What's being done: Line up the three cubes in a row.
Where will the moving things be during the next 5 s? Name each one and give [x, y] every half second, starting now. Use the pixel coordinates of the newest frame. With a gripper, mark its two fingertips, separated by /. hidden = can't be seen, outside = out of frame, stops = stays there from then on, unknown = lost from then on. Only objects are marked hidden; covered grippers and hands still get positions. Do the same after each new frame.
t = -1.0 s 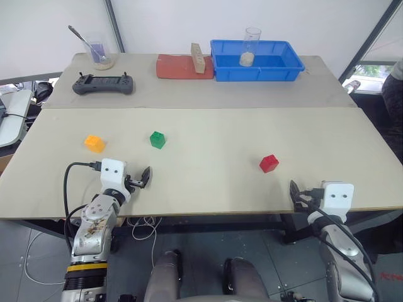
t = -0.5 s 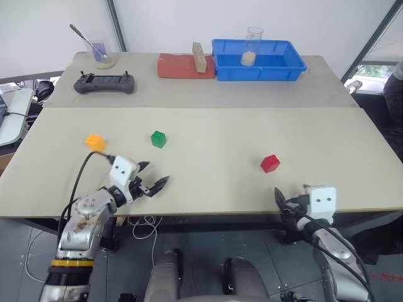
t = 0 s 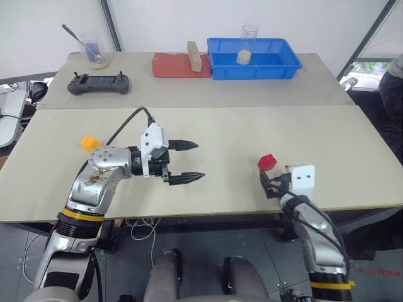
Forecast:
red cube: [267, 163] [268, 162] [245, 159] [245, 168] [246, 178] [247, 183] [250, 184] stops
green cube: hidden hidden [152, 141] [154, 140] [156, 140] [158, 139] [159, 138] [173, 150] [203, 176] [214, 181] [224, 184]
orange cube: [91, 145] [91, 145] [88, 147] [90, 145] [92, 144] [96, 143] [98, 141] stops
left gripper: [199, 146]/[205, 174] [198, 147]/[205, 175] [194, 160]/[200, 189] [183, 158]/[194, 181] [172, 155]/[188, 173] [152, 147]/[174, 158] [152, 139]/[169, 145] [169, 146]/[180, 154] [202, 169]/[206, 184] [215, 171]/[218, 192] [224, 174]/[226, 199]
right gripper: [260, 170]/[286, 166] [260, 165]/[277, 163] [241, 166]/[249, 157] [241, 171]/[248, 156] [241, 177]/[247, 156] [232, 177]/[241, 151] [228, 176]/[240, 151] [236, 179]/[248, 154] [252, 187]/[262, 160] [252, 189]/[263, 162] [253, 189]/[264, 163]

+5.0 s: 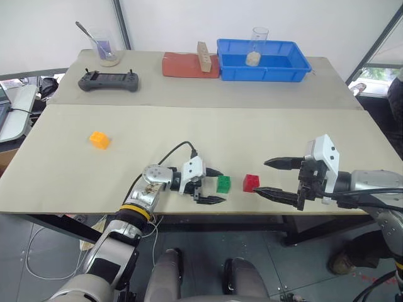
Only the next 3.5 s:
orange cube: [100, 140] [96, 142] [96, 142] [96, 142] [96, 142] [127, 156] [166, 173] [194, 182]
left gripper: [224, 174]/[226, 199] [176, 168]/[187, 191] [138, 153]/[159, 167] [112, 147]/[138, 155] [87, 140]/[117, 142] [122, 153]/[142, 159] [165, 169]/[174, 180] [195, 177]/[198, 191]
right gripper: [253, 189]/[264, 163] [244, 184]/[253, 158] [232, 171]/[242, 142] [222, 155]/[233, 124] [211, 140]/[224, 105] [217, 156]/[229, 123] [227, 176]/[238, 144] [234, 187]/[244, 156]

